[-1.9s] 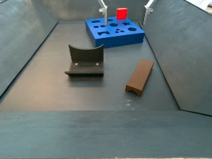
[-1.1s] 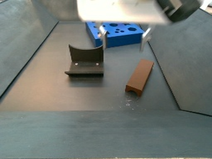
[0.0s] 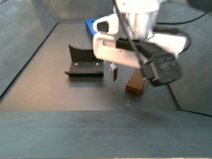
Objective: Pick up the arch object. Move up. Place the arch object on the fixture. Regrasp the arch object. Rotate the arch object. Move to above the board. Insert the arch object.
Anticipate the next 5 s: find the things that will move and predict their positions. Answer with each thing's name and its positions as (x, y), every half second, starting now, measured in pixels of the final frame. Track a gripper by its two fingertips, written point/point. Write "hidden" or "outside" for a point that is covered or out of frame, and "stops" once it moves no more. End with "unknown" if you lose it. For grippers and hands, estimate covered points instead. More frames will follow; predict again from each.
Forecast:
brown arch block: (140, 77) (140, 77) (138, 77) (137, 76) (137, 75) (140, 66) (142, 55) (147, 38) (137, 27) (115, 24) (97, 23)
gripper: (117, 80)/(143, 88) (123, 86)/(149, 95) (129, 87)/(140, 91) (126, 87)/(138, 91) (126, 87)/(137, 91) (129, 76)/(141, 80) (130, 65)/(143, 69) (133, 48)/(149, 52) (126, 36)/(142, 39) (106, 33)/(119, 34) (90, 32)/(102, 32)

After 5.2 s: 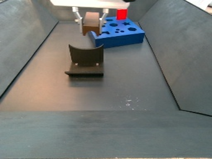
brown arch block: (91, 24) (83, 12) (84, 9) (84, 22) (85, 34) (85, 46) (84, 50) stops
gripper: (85, 32)/(97, 32) (76, 24)/(90, 24) (78, 21)/(92, 21) (79, 24)/(92, 24) (80, 45)/(92, 44) (80, 62)/(91, 62) (73, 61)/(97, 60) (69, 45)/(96, 44) (65, 24)/(93, 22) outside outside

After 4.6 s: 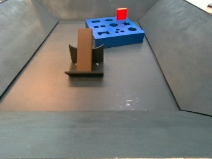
brown arch block: (84, 50) (84, 50) (84, 50) (84, 50) (84, 50) (84, 50) (84, 50) (86, 49) (92, 43) (108, 30) (129, 20)
gripper: outside outside outside outside outside outside (72, 22)/(98, 20) (74, 39)/(98, 38) (85, 34)/(96, 33) (99, 15)/(112, 15) outside

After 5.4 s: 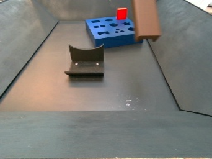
brown arch block: (145, 12) (141, 14) (139, 15) (137, 17) (137, 17) (137, 17) (136, 18) (136, 17) (136, 17) (136, 17) (136, 27)

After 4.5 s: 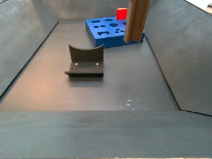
brown arch block: (136, 17) (136, 27) (135, 37) (134, 45) stops
gripper: outside outside (143, 19)/(130, 19) (139, 36)/(128, 36) (139, 36)/(127, 36) (144, 36)/(123, 36) (149, 22)/(121, 21) (151, 14)/(124, 15) (147, 13)/(127, 18) (143, 12)/(131, 19) (139, 12)/(136, 20)

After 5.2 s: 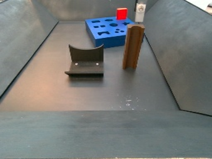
brown arch block: (133, 46) (133, 46) (133, 46) (133, 46) (133, 46) (133, 46) (133, 46) (134, 46) (132, 28) (131, 9) (131, 4)
gripper: (137, 12)/(139, 20) (132, 11)/(144, 20) (128, 12)/(148, 20) (125, 13)/(151, 19) (124, 14)/(152, 17) (123, 15)/(152, 16) (123, 28)/(149, 28) (128, 39)/(139, 39) (126, 19)/(138, 20) outside outside

